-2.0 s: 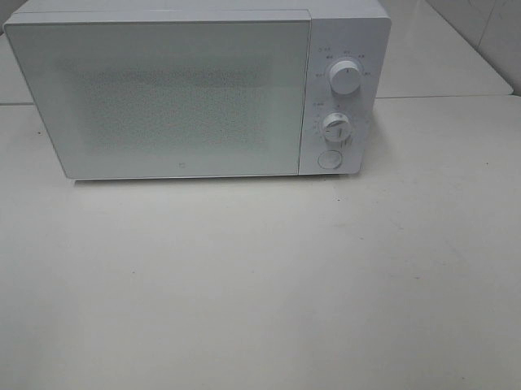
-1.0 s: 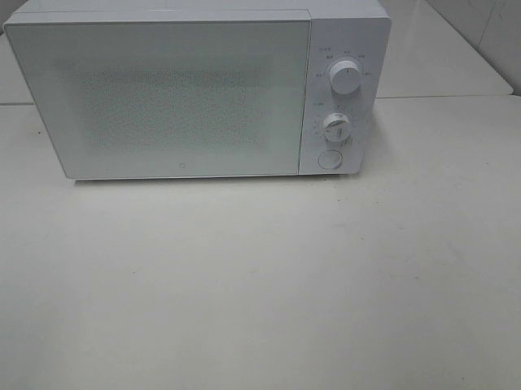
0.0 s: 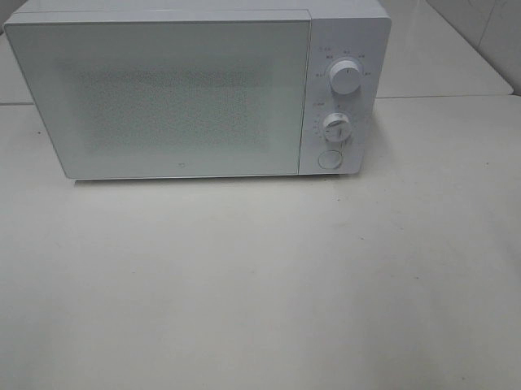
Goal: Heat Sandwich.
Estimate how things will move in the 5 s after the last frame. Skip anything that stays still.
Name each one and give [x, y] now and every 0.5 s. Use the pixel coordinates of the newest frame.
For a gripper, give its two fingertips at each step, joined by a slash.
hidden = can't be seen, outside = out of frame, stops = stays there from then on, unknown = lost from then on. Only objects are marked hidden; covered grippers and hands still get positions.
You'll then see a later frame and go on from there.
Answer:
black robot gripper: outside outside [475, 88]/[484, 81] [439, 135]/[449, 128] [386, 173]/[396, 168] [337, 182]/[347, 177] [324, 183]/[335, 179] [328, 176]/[338, 178] [339, 164]/[348, 174] [349, 171]/[353, 193] [353, 180]/[354, 191]

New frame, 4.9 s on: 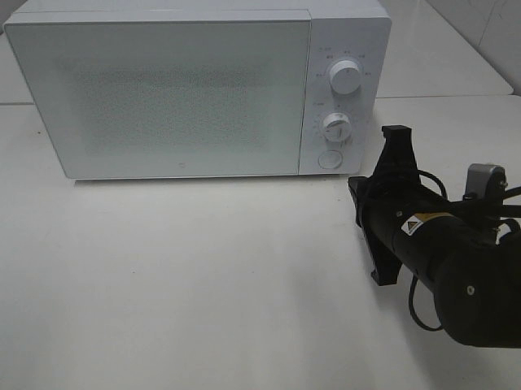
white microwave door: [168, 97] [168, 97] [168, 97] [168, 97] [168, 97] [165, 104] [153, 131] [101, 176] [74, 190] stops
black robot gripper: [353, 180]/[354, 191] [346, 175]/[348, 185] [336, 168]/[338, 177] [326, 161]/[327, 169] [327, 157]/[329, 166] [329, 157]/[330, 165] [326, 156]/[327, 164] [326, 156]/[327, 164] [329, 160]/[331, 169] [327, 173]/[330, 181] [325, 185]/[330, 193]

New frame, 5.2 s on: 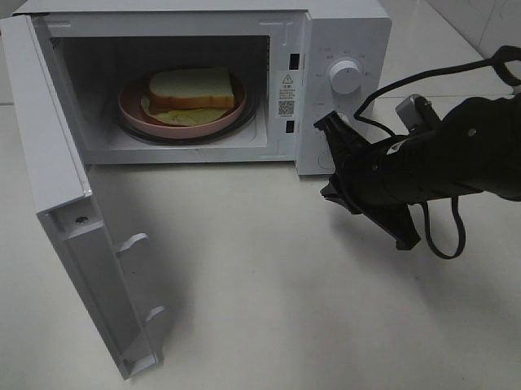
black robot gripper: [324, 189]/[330, 197] [320, 230]/[327, 237] [311, 239]/[319, 246] [327, 231]/[331, 240] [343, 223]/[344, 233] [359, 214]/[356, 227] [347, 203]/[342, 219] [325, 186]/[320, 207] [287, 163]/[284, 190] [250, 139]/[249, 172] [230, 127]/[227, 162]

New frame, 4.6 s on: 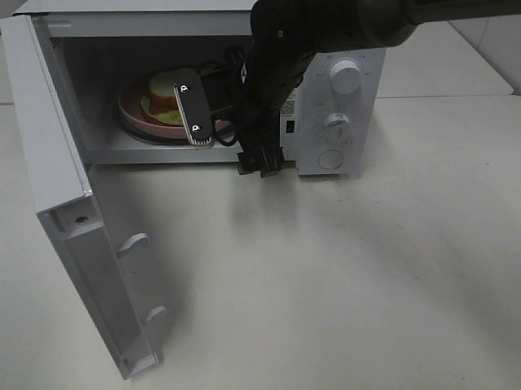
pink plate with sandwich: [182, 102] [182, 102] [182, 102] [182, 102] [185, 104] [188, 106] [191, 108] [197, 115] [199, 124] [200, 129] [220, 136]
black robot gripper: [243, 134]/[242, 169] [226, 126]/[224, 160] [213, 119]/[210, 154] [207, 121]/[205, 150] [209, 122]/[208, 146] [213, 124]/[213, 142] [217, 126]/[217, 139] [225, 130]/[227, 142] [235, 137]/[238, 149] [245, 144]/[249, 156] [272, 151]/[276, 163]

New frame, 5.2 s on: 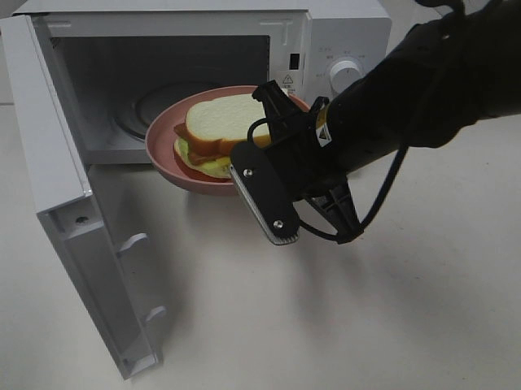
pink plate with sandwich: [231, 140] [263, 149] [314, 166] [390, 170] [449, 170] [482, 163] [514, 156] [517, 157] [519, 158] hidden hidden
black robot gripper: [286, 154]/[290, 166] [325, 163]/[329, 175] [388, 177]/[392, 191] [467, 182]/[471, 196] [514, 184]/[518, 199] outside outside outside [517, 176]/[519, 188] outside [517, 216]/[519, 228]

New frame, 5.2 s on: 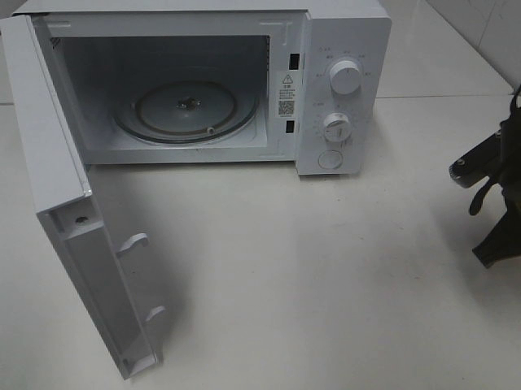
black robot gripper: [517, 216]/[519, 228] [512, 227]/[516, 241] [508, 238]/[512, 253] [503, 249]/[508, 265] [477, 216]/[494, 252] [477, 193]/[482, 242] [493, 187]/[488, 241] outside outside outside outside

